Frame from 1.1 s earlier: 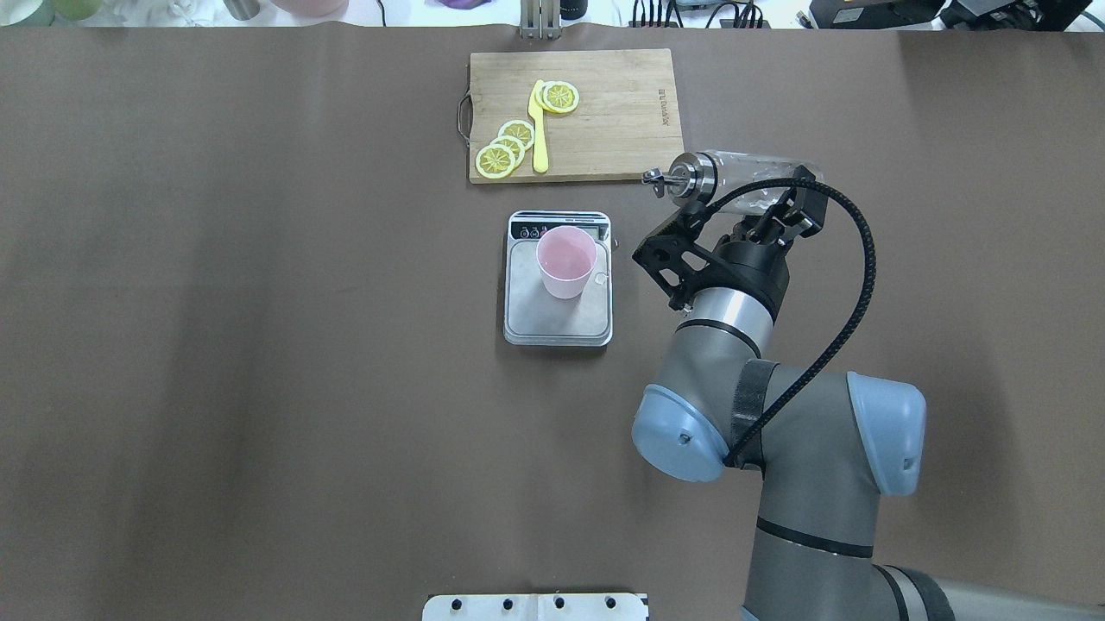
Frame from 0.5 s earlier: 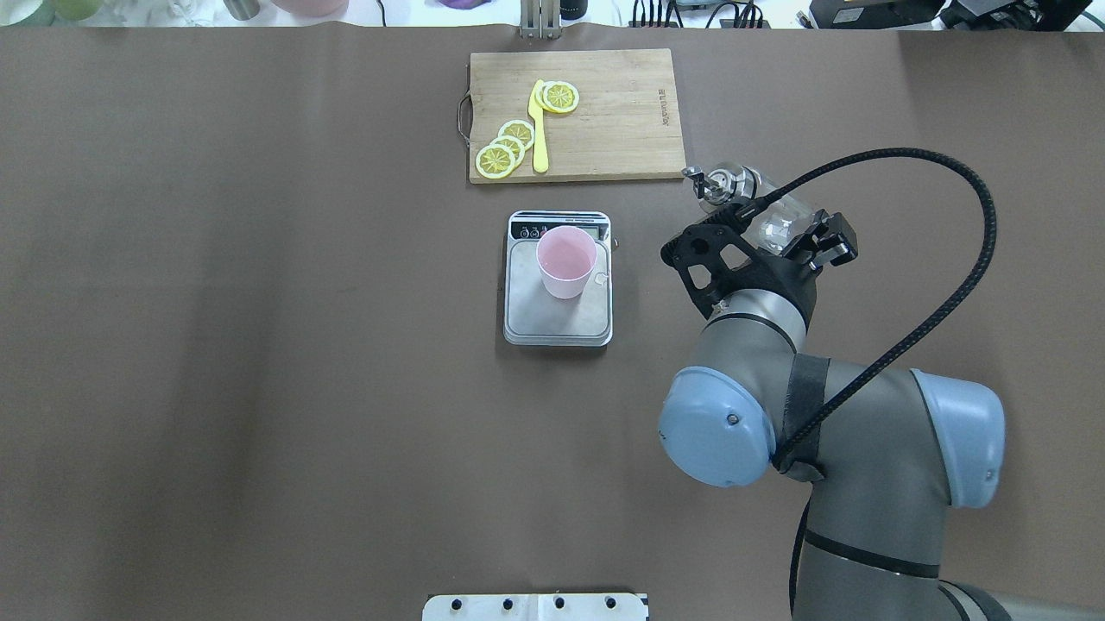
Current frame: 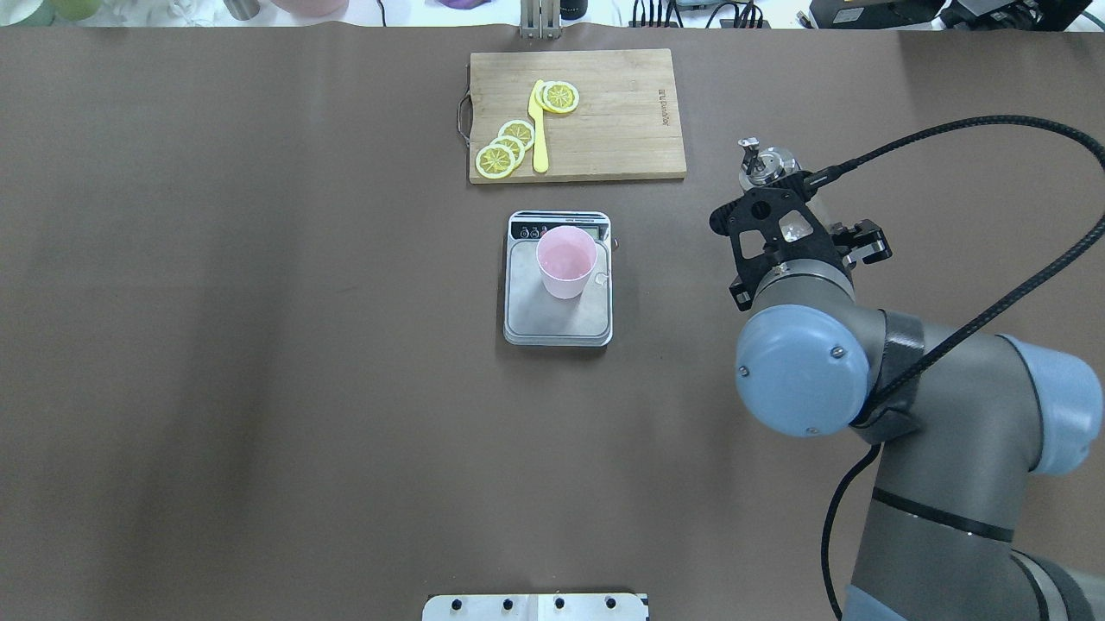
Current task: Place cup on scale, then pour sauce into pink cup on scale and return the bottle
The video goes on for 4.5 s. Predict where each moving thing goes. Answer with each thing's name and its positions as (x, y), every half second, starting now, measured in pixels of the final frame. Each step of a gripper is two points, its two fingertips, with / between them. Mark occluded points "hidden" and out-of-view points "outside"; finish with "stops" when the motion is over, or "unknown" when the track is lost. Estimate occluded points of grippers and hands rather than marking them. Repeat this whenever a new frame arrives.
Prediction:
clear glass sauce bottle with metal spout: (791, 205) (817, 190) (844, 322) (871, 377) stops
robot's right gripper: (781, 255)/(837, 232) (788, 250)/(843, 234) (840, 246)/(889, 235) (873, 219)/(884, 217) (859, 261)/(873, 257) (865, 325)/(921, 313) (871, 350)/(938, 335) (977, 265)/(1045, 244) outside outside

